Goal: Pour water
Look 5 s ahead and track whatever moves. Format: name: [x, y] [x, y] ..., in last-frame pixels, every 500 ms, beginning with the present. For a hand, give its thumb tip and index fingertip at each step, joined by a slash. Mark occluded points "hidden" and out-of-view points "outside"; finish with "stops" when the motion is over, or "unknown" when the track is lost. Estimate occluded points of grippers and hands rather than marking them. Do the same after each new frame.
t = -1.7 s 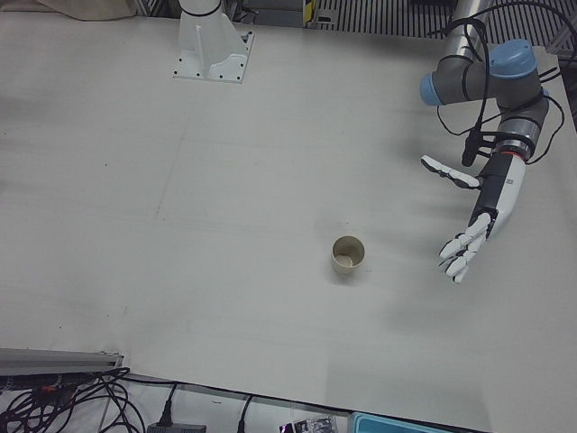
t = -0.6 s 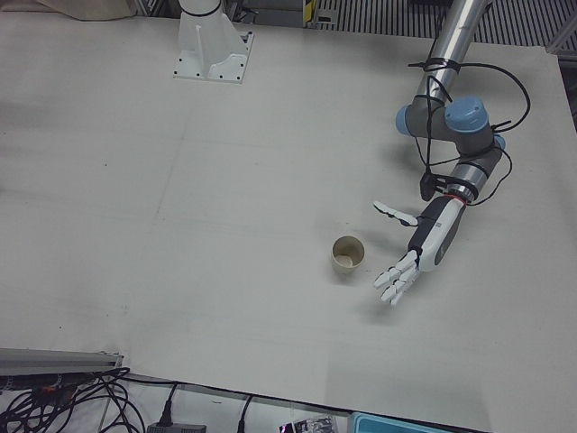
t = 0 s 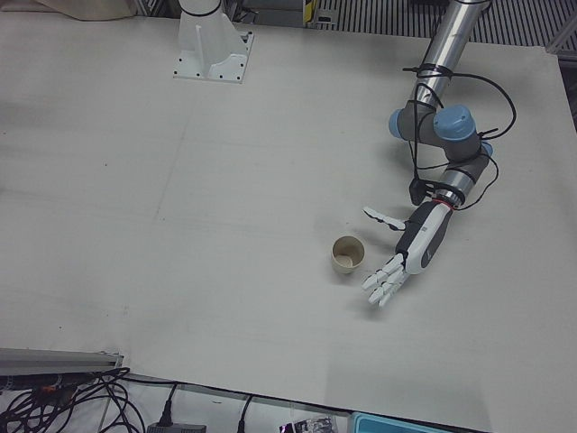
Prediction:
beige cup: [347, 254] [348, 254] [348, 254] [340, 253] [332, 252] [324, 250] [316, 246] [309, 242] stops
white five-fingered robot hand: [365, 209]/[363, 287] [354, 214]/[348, 288] [344, 218]/[333, 289] [332, 221]/[324, 280] [321, 223]/[315, 271] [310, 225]/[306, 262] [305, 224]/[299, 257] [301, 222]/[291, 253] [299, 221]/[286, 250] stops

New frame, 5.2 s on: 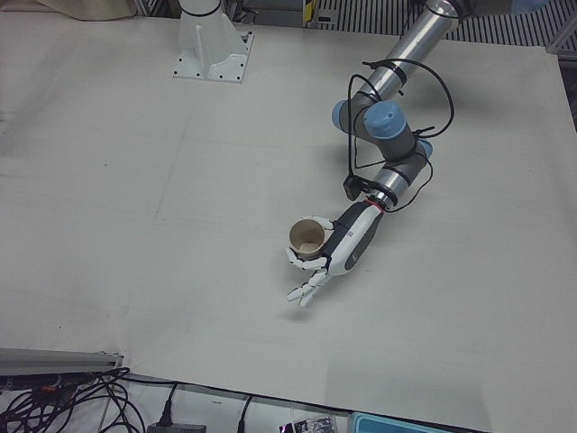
beige cup: [307, 240] [311, 239] [313, 238] [312, 236] [251, 216] [170, 192] [132, 176] [98, 160] [80, 154] [72, 153] [91, 164]
white five-fingered robot hand: [301, 220]/[288, 250] [306, 220]/[292, 249] [308, 218]/[293, 248] [307, 216]/[292, 247] [250, 198]/[230, 226] [175, 174]/[150, 200] [138, 161]/[112, 186] [105, 149]/[78, 173] [88, 144]/[60, 167] [80, 143]/[52, 166] [98, 152]/[71, 177]

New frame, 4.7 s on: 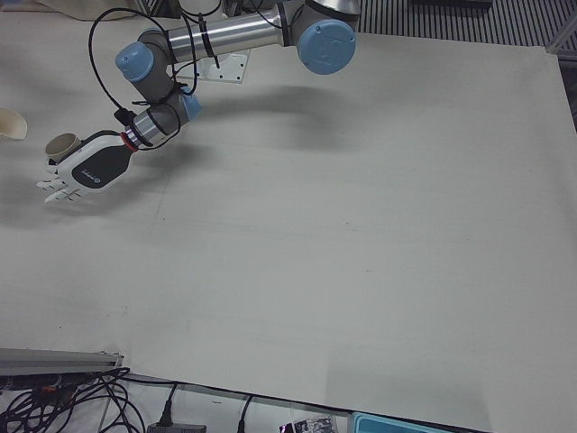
beige cup: [68, 152] [112, 175] [156, 197] [203, 215] [255, 226] [307, 238] [345, 243] [380, 247] [398, 248] [404, 249] [409, 249]
white five-fingered robot hand: [77, 143]/[49, 166] [119, 161]/[92, 187] [161, 179]/[135, 207] [206, 195]/[183, 224] [256, 206]/[235, 236] [305, 218]/[287, 248] [339, 223]/[325, 252] [373, 227]/[361, 256] [390, 224]/[383, 268] [397, 217]/[395, 285] [404, 210]/[408, 302]

